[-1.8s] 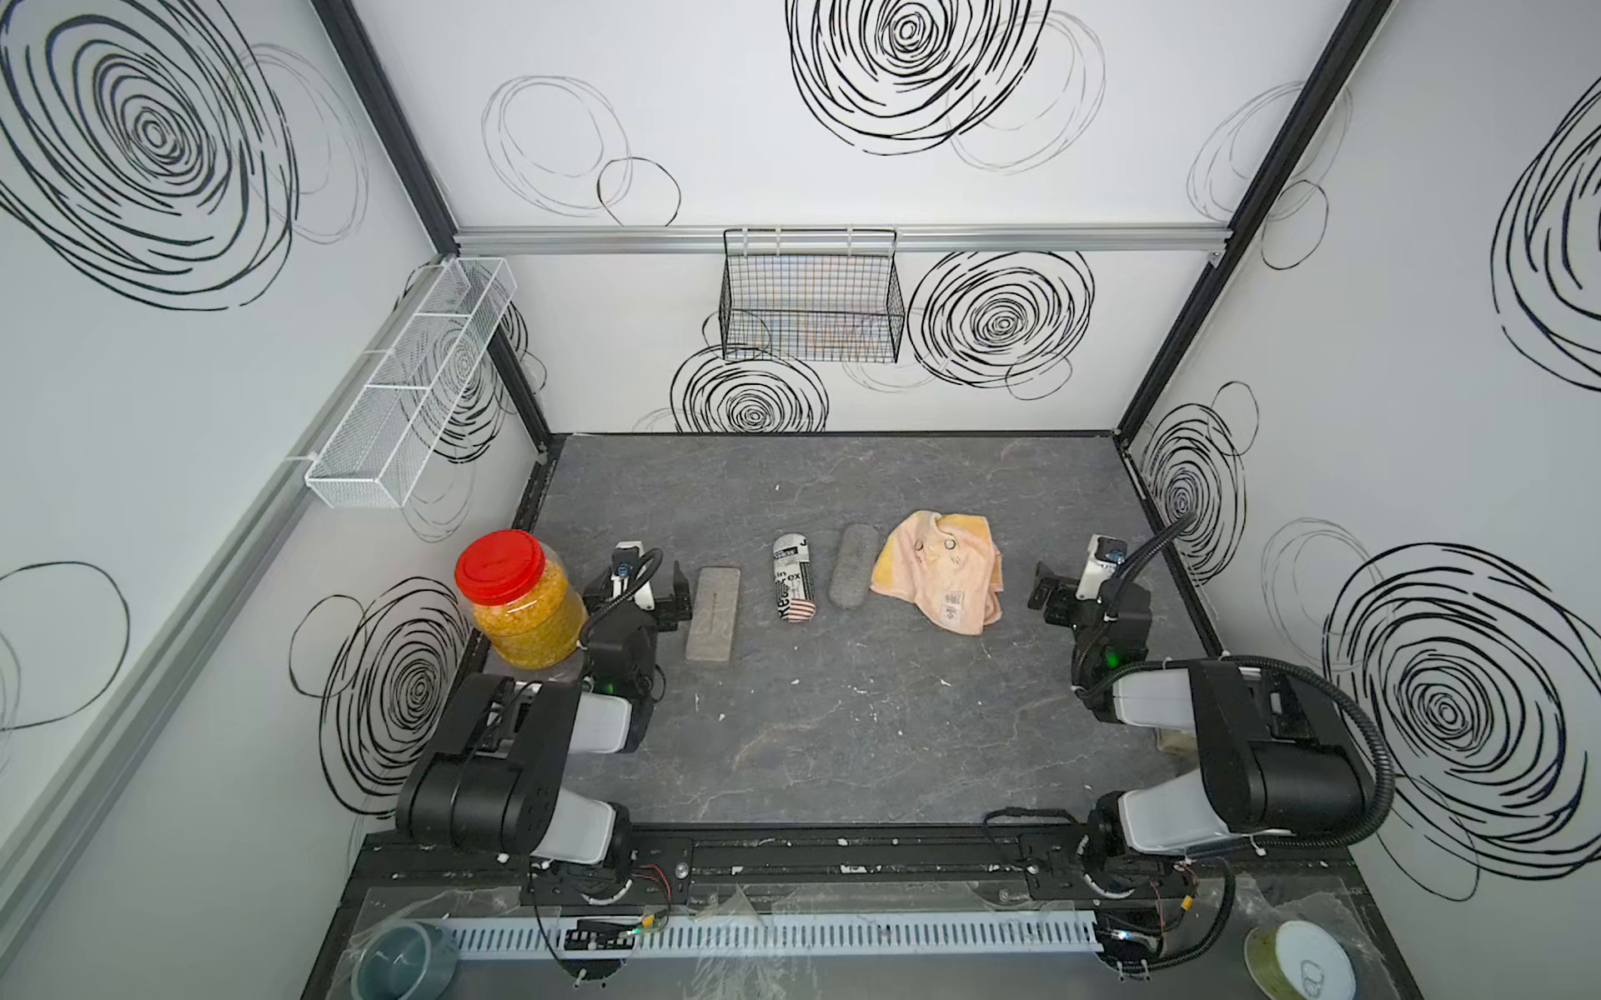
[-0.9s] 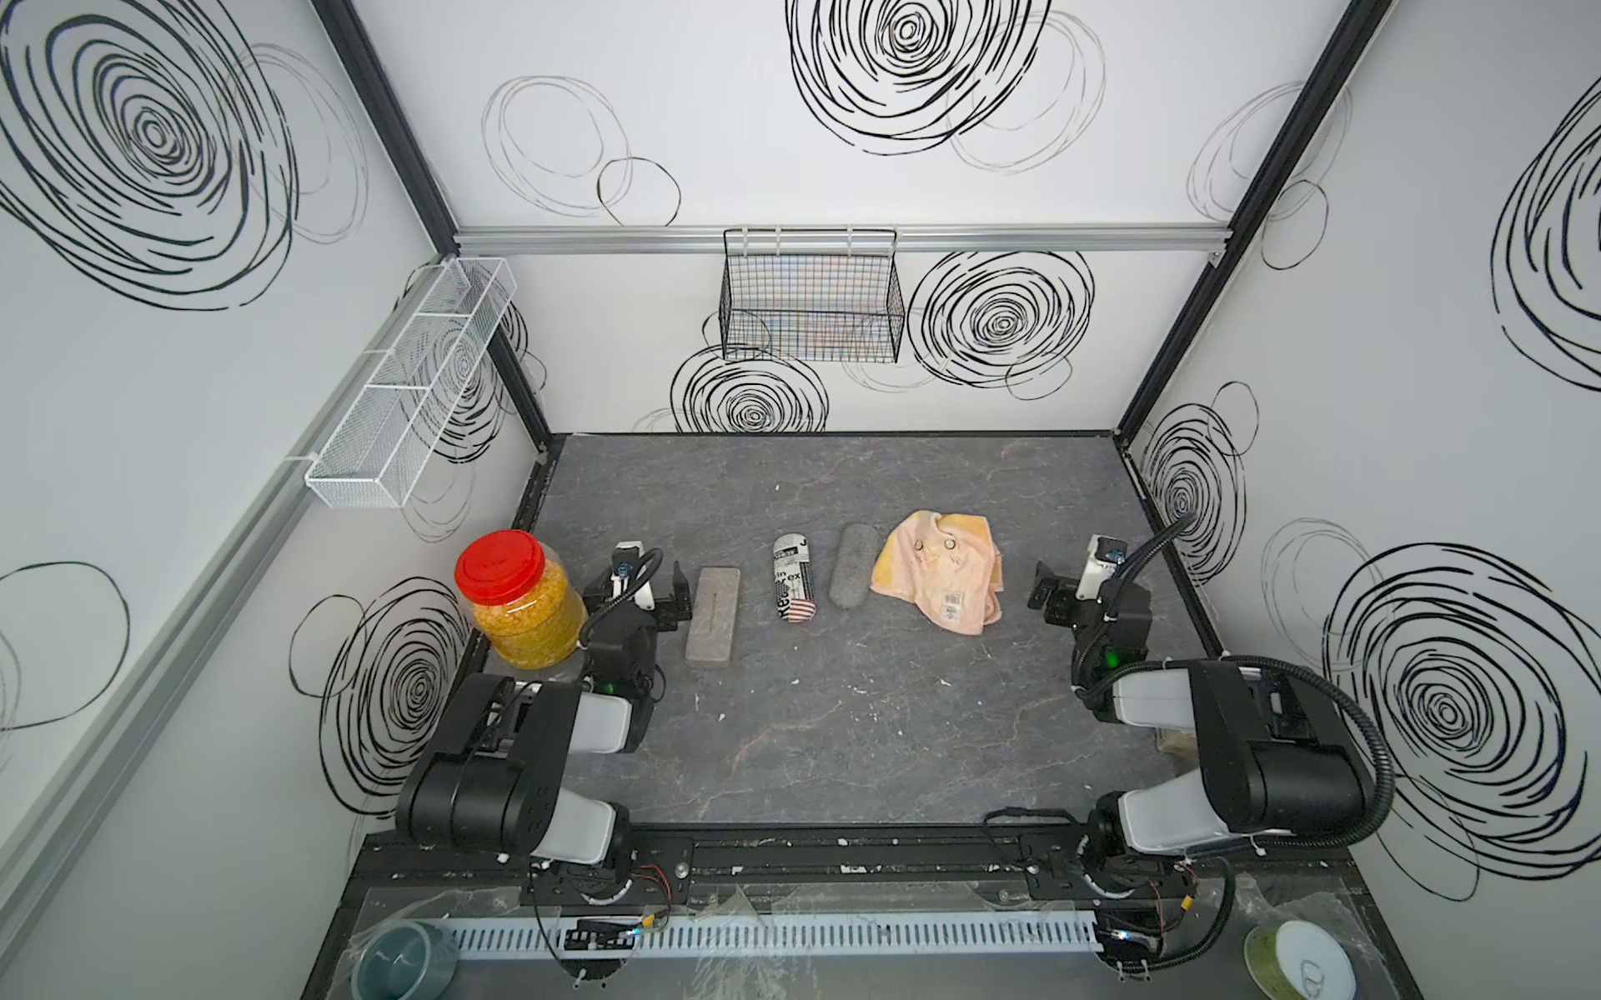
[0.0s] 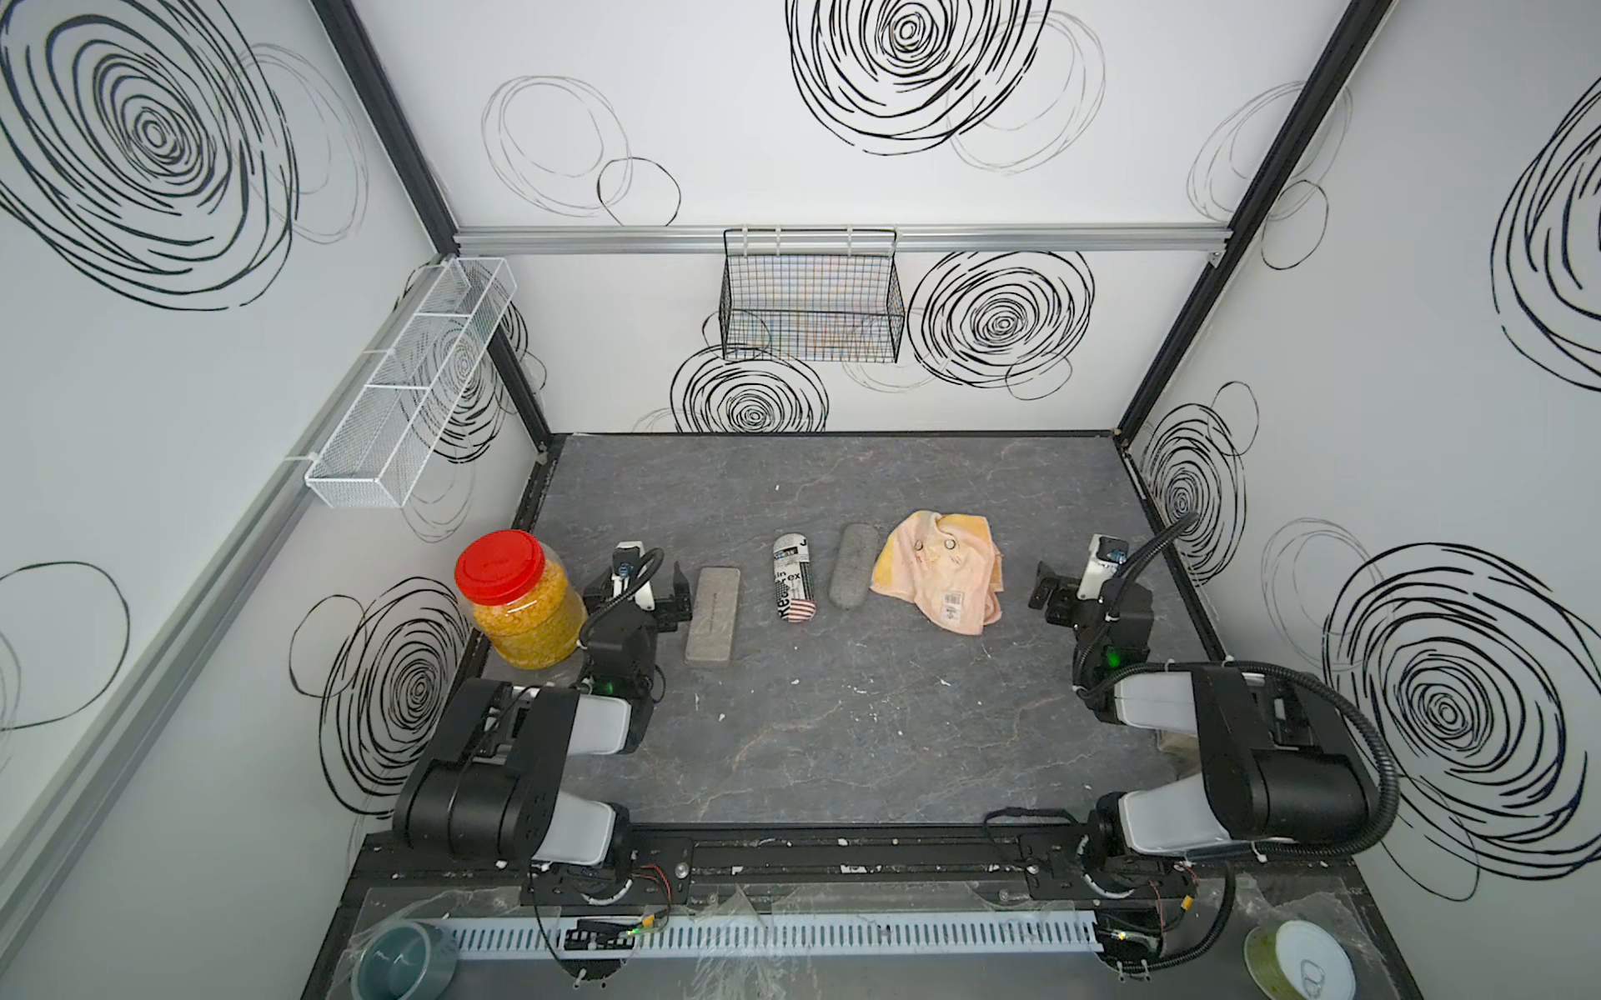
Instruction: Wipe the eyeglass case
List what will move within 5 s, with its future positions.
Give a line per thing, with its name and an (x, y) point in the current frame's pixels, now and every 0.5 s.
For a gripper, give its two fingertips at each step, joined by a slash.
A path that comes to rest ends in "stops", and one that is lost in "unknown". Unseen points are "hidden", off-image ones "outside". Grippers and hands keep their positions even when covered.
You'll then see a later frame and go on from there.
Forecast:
peach and yellow cloth: (941, 567) (941, 567) (941, 567) (941, 568) (941, 569) (941, 570) (943, 570) (940, 559) (933, 571) (932, 618) (953, 632)
robot's left gripper: (614, 570)/(677, 566) (670, 528)/(736, 531) (728, 578)/(790, 578) (711, 603)/(767, 596) stops
robot's right gripper: (1043, 564)/(1104, 576) (1033, 521)/(1096, 535) (952, 519)/(1005, 523) (922, 535)/(969, 535) (925, 546)/(974, 544) (928, 558)/(969, 555) (943, 556)/(955, 556) (953, 534)/(964, 533) (924, 551)/(934, 549) (933, 614)/(951, 611) (964, 602)/(977, 600)

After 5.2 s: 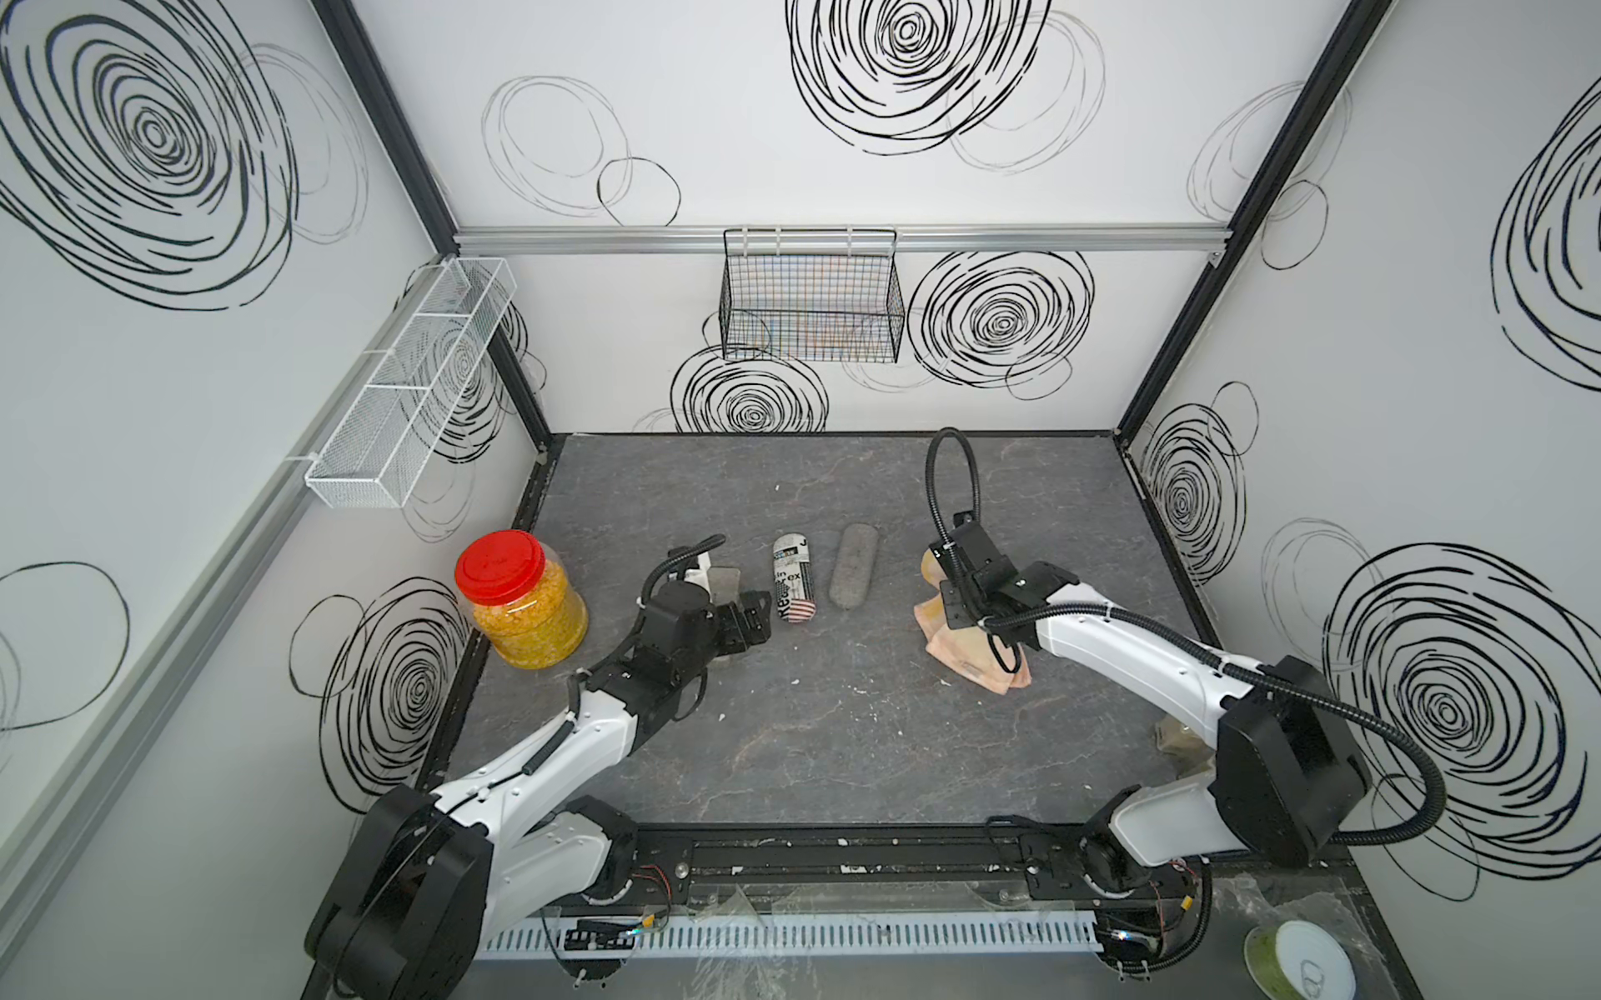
peach and yellow cloth: (966, 627) (941, 650) (938, 647) (946, 655) (944, 646) (938, 620) (921, 620) (908, 635) (908, 634) (908, 633) (908, 618)
grey rectangular eyeglass case: (713, 612) (713, 612) (713, 612) (713, 612) (713, 612) (713, 612) (713, 612) (715, 612) (727, 615) (738, 617) (756, 623)
robot's left gripper: (715, 610)/(769, 597) (713, 616)/(766, 603) (711, 620)/(764, 607) (699, 624)/(749, 607) (692, 623)/(741, 605) (688, 629)/(740, 613) (683, 622)/(739, 608) (680, 635)/(740, 633) (691, 627)/(744, 627) (700, 625)/(741, 626) (738, 622)/(779, 630)
robot's right gripper: (967, 593)/(981, 590) (924, 631)/(949, 623) (896, 625)/(954, 612) (894, 645)/(952, 629) (911, 632)/(936, 626) (925, 605)/(933, 603) (905, 616)/(912, 613) (891, 632)/(899, 629) (895, 638)/(903, 635) (895, 636)/(903, 633) (896, 615)/(905, 613)

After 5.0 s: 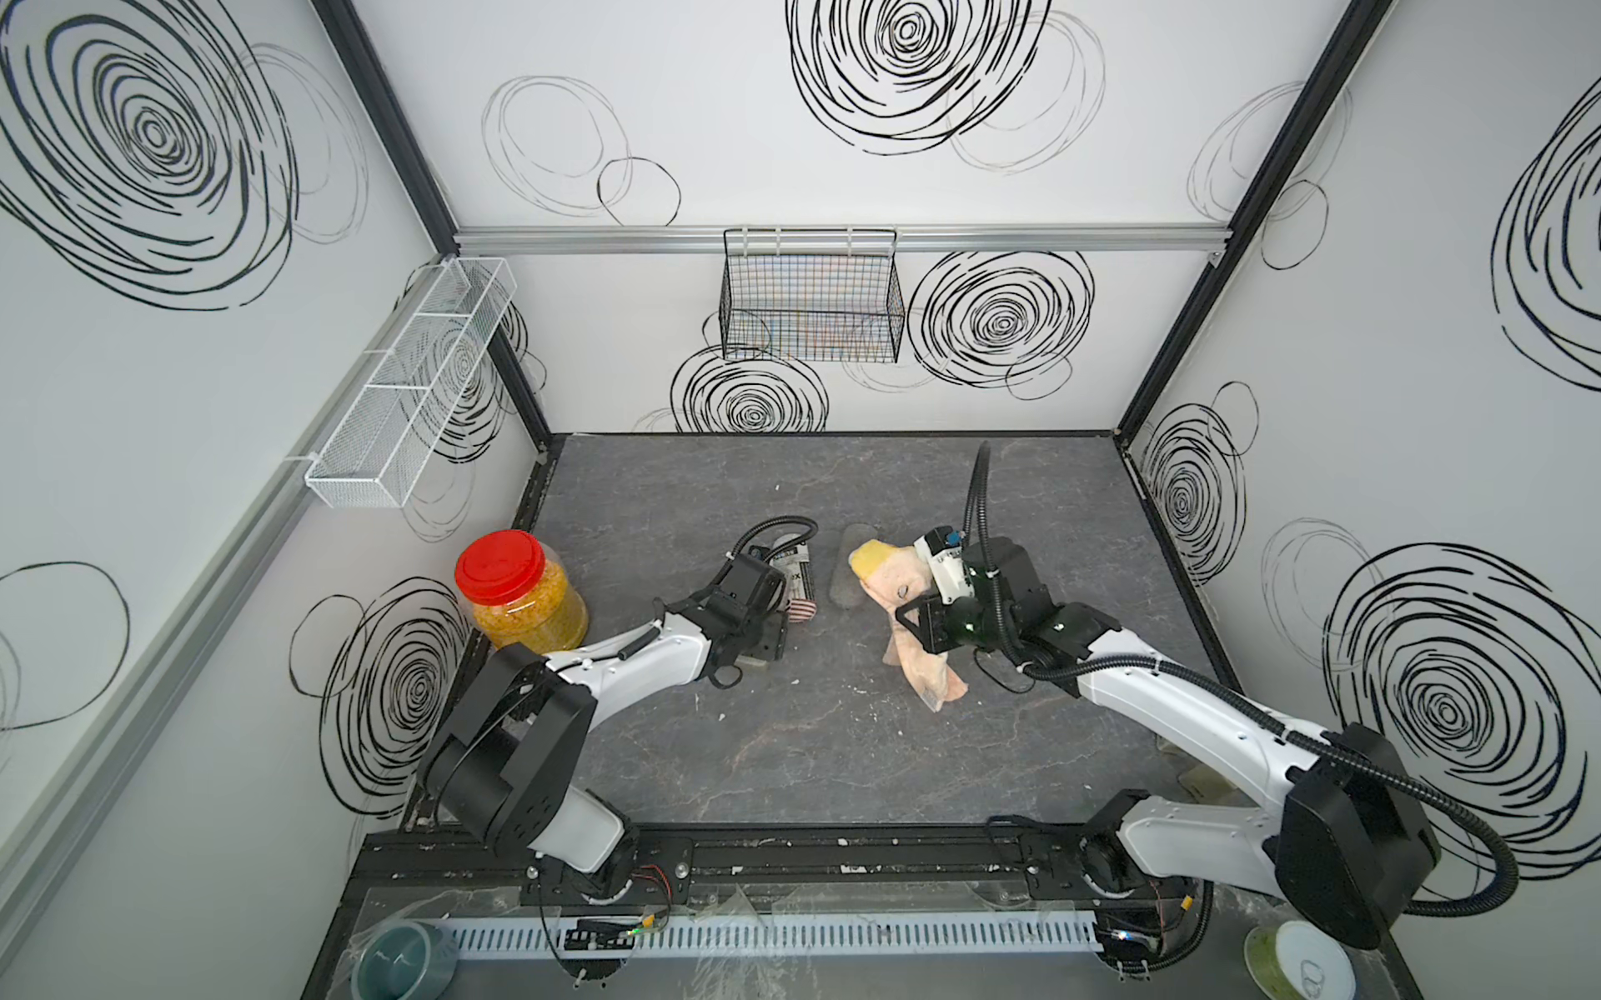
peach and yellow cloth: (908, 618) (913, 626) (910, 632) (906, 628) (884, 608) (887, 598) (895, 595) (888, 615) (906, 595) (931, 577) (893, 605)
grey rectangular eyeglass case: (756, 623) (745, 644) (742, 650) (749, 651) (814, 641) (849, 640) (855, 638) (861, 645) stops
robot's left gripper: (738, 622)/(779, 630) (717, 649)/(763, 656) (710, 654)/(759, 661) (713, 665)/(757, 670) (780, 638)/(820, 658) (833, 627)/(871, 658) (836, 622)/(873, 654) stops
robot's right gripper: (896, 615)/(905, 613) (898, 623)/(907, 620) (894, 630)/(906, 626) (889, 632)/(900, 628) (866, 612)/(873, 609) (879, 588)/(887, 586) (875, 593)/(882, 592) (861, 614)/(866, 611) (885, 590)/(891, 589) (909, 571)/(915, 572) (871, 601)/(877, 599)

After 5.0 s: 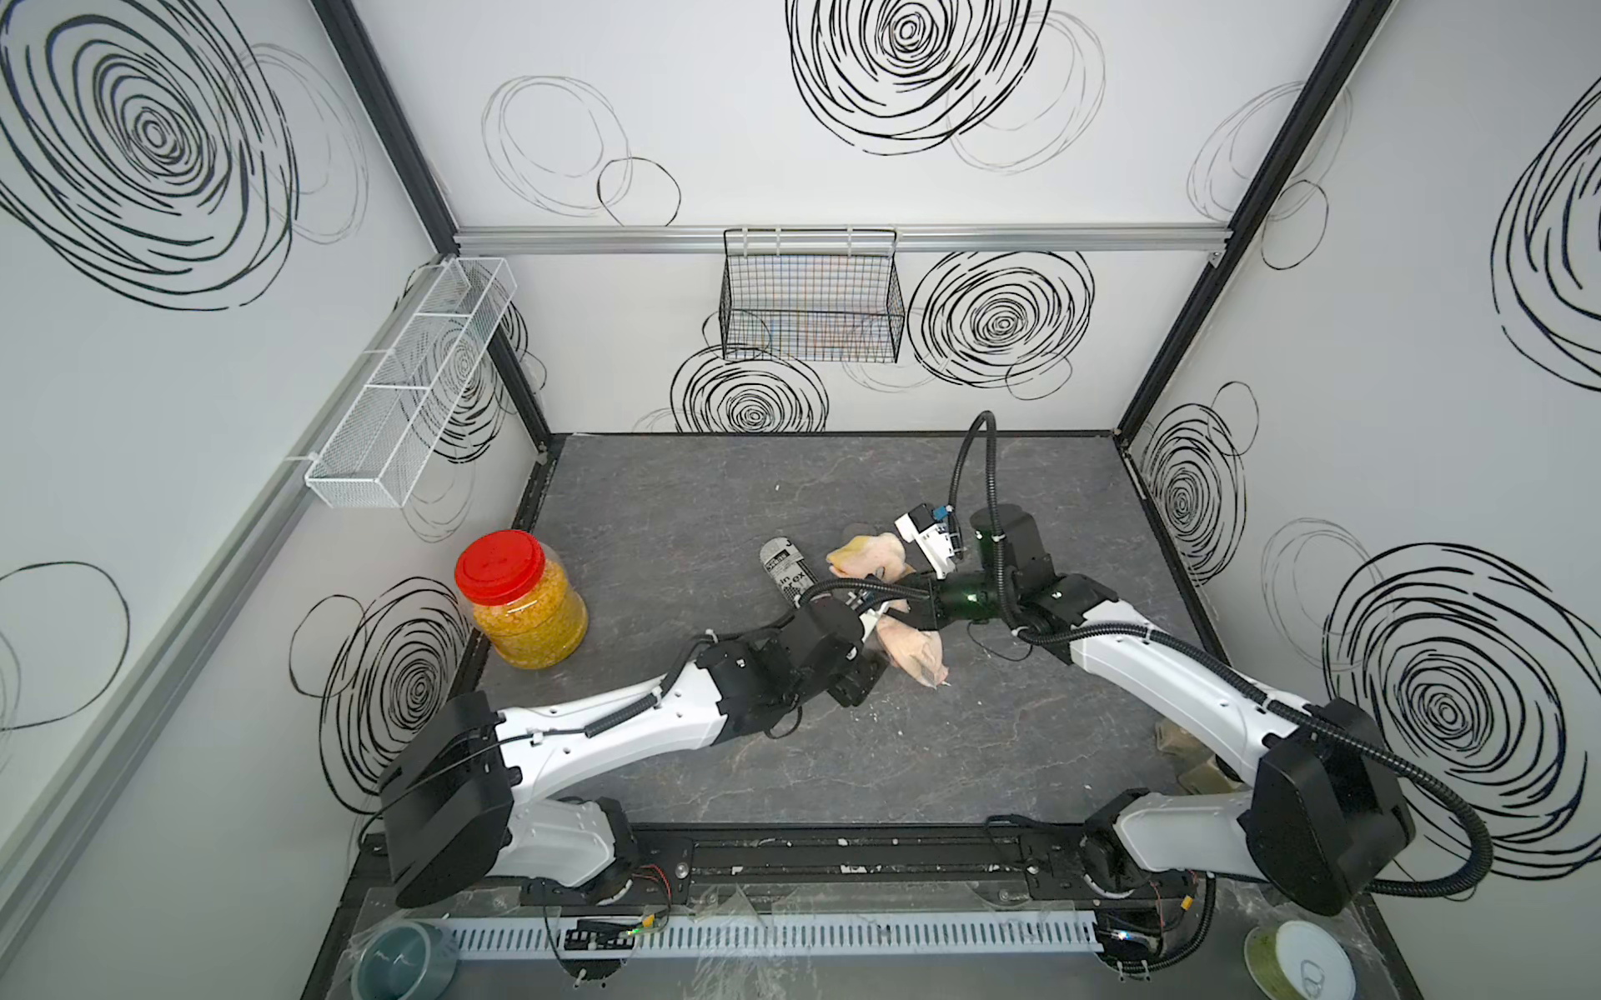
peach and yellow cloth: (893, 605) (893, 600) (938, 565) (909, 585) (900, 590) (909, 582) (884, 598) (915, 577) (895, 594) (882, 606) (932, 580)
grey rectangular eyeglass case: (868, 642) (868, 642) (868, 615) (853, 610) (847, 606) (852, 603) (851, 605) (853, 599) (849, 602) (846, 602) (852, 582)
robot's left gripper: (848, 623)/(886, 655) (847, 625)/(884, 657) (838, 623)/(876, 646) (837, 611)/(866, 618) stops
robot's right gripper: (871, 601)/(877, 600) (873, 598)/(879, 595) (919, 564)/(927, 564) (883, 596)/(890, 590) (897, 577)/(906, 573) (879, 593)/(887, 587) (864, 607)/(872, 600) (909, 564)/(920, 560) (873, 602)/(882, 595) (871, 602)/(880, 595) (918, 568)/(929, 565)

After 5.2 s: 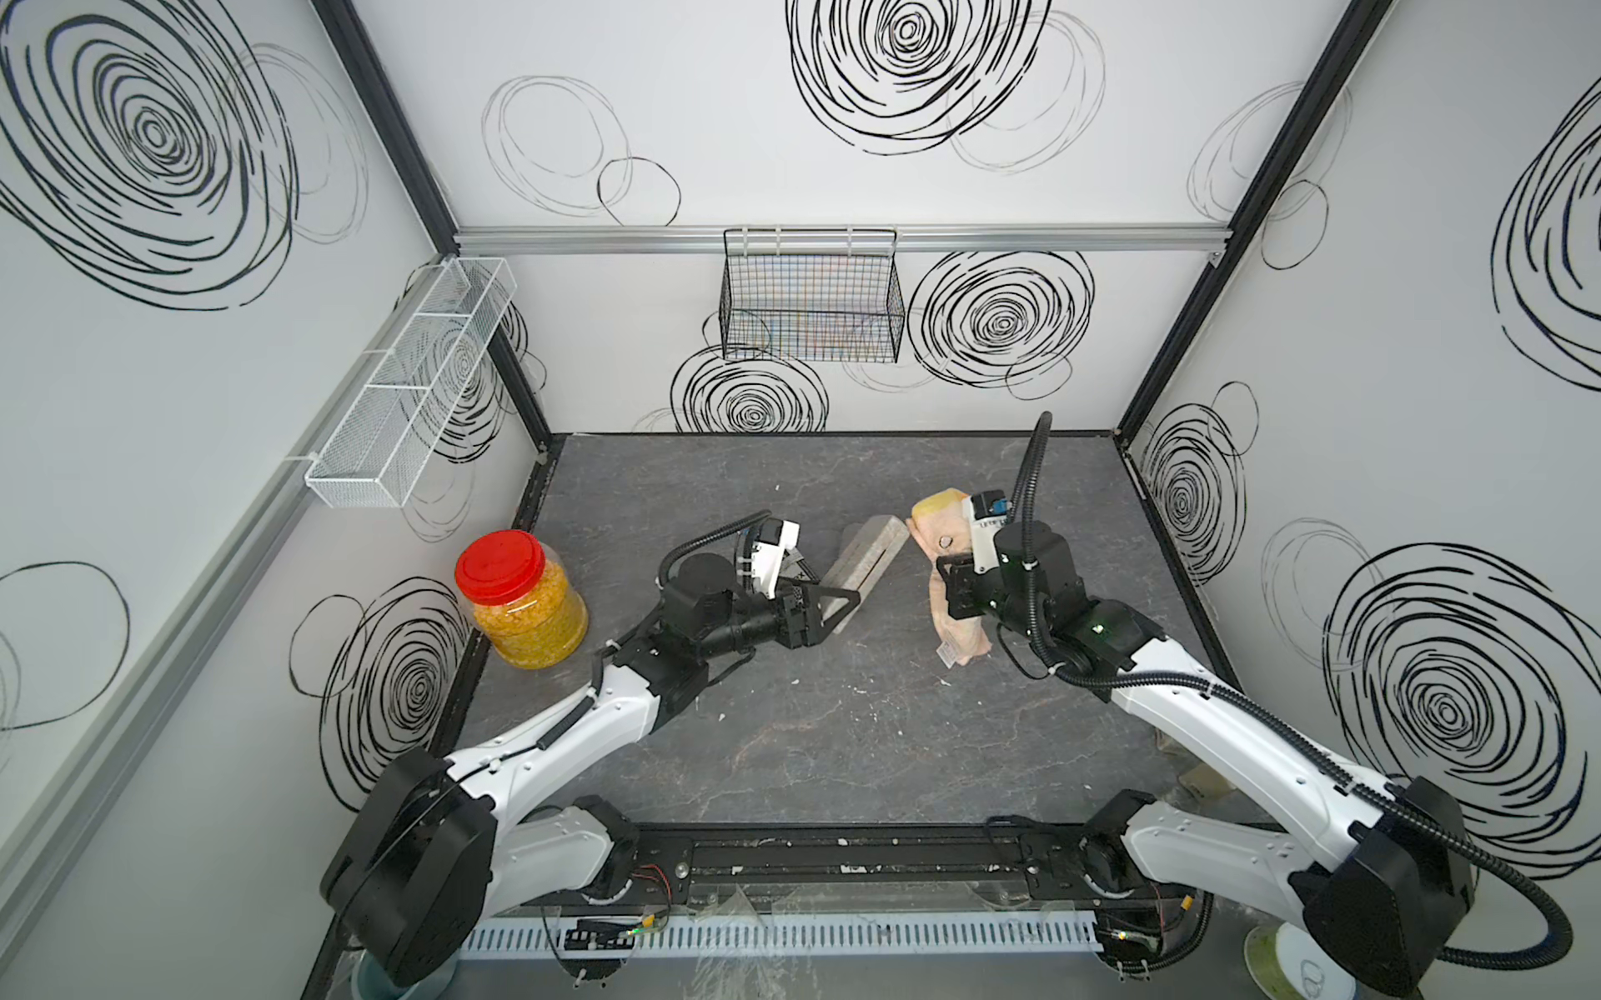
peach and yellow cloth: (956, 567) (907, 629) (927, 619) (939, 608) (928, 614) (908, 629) stops
robot's right gripper: (937, 563)/(948, 562) (877, 626)/(885, 619) (907, 587)/(914, 583) (880, 620)/(887, 615) (882, 607)/(889, 602) (896, 590)/(904, 586) (886, 600)/(893, 596) (882, 610)/(890, 605) (912, 585)/(919, 583) (882, 617)/(890, 612) (888, 606)/(897, 601)

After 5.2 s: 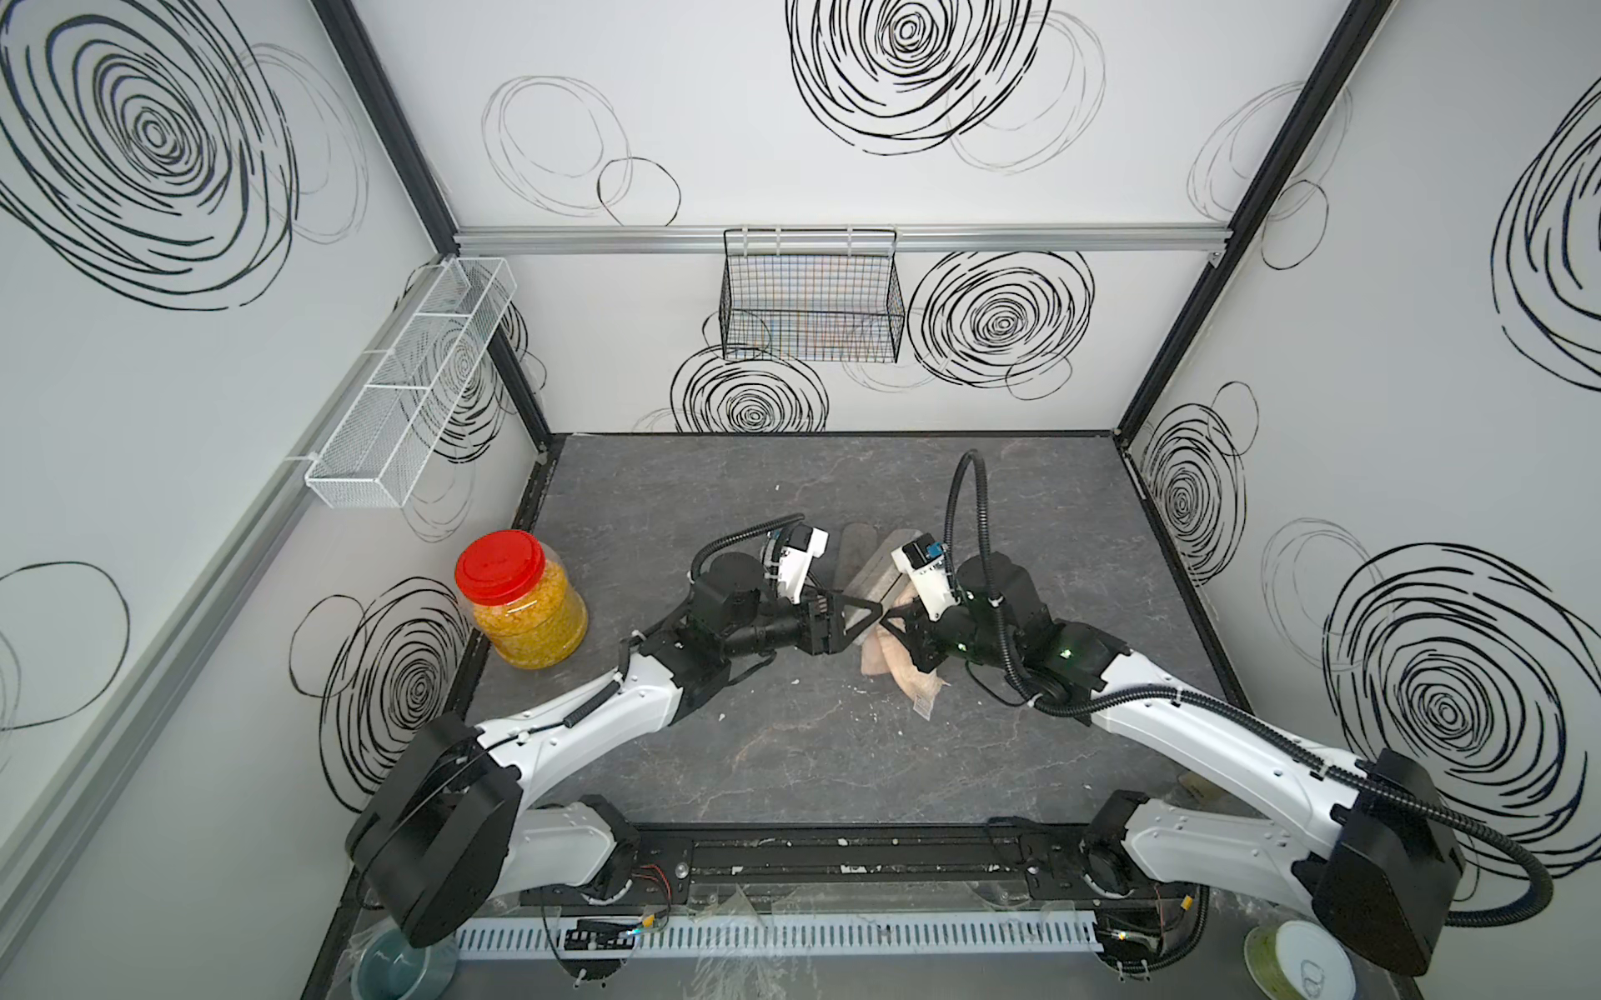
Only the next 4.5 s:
peach and yellow cloth: (906, 635) (915, 627) (924, 618) (929, 609) (931, 598) (933, 587) (950, 575) stops
grey rectangular eyeglass case: (876, 582) (877, 581) (878, 580) (876, 583) (874, 589) (871, 594) (881, 602) (891, 629) (895, 654) (896, 645)
robot's left gripper: (856, 604)/(881, 612) (855, 604)/(881, 613) (857, 603)/(883, 612) (857, 600)/(883, 610) (855, 602)/(881, 612) (850, 611)/(877, 621) (851, 616)/(878, 626) (870, 627)/(906, 654) (864, 639)/(899, 679) (856, 634)/(891, 674)
robot's right gripper: (880, 616)/(888, 611) (887, 601)/(896, 596) (912, 582)/(922, 578) (894, 602)/(902, 598) (899, 602)/(906, 598) (921, 585)/(929, 580) (901, 587)/(908, 583) (922, 561)/(930, 558) (927, 583)/(933, 581) (902, 602)/(907, 599)

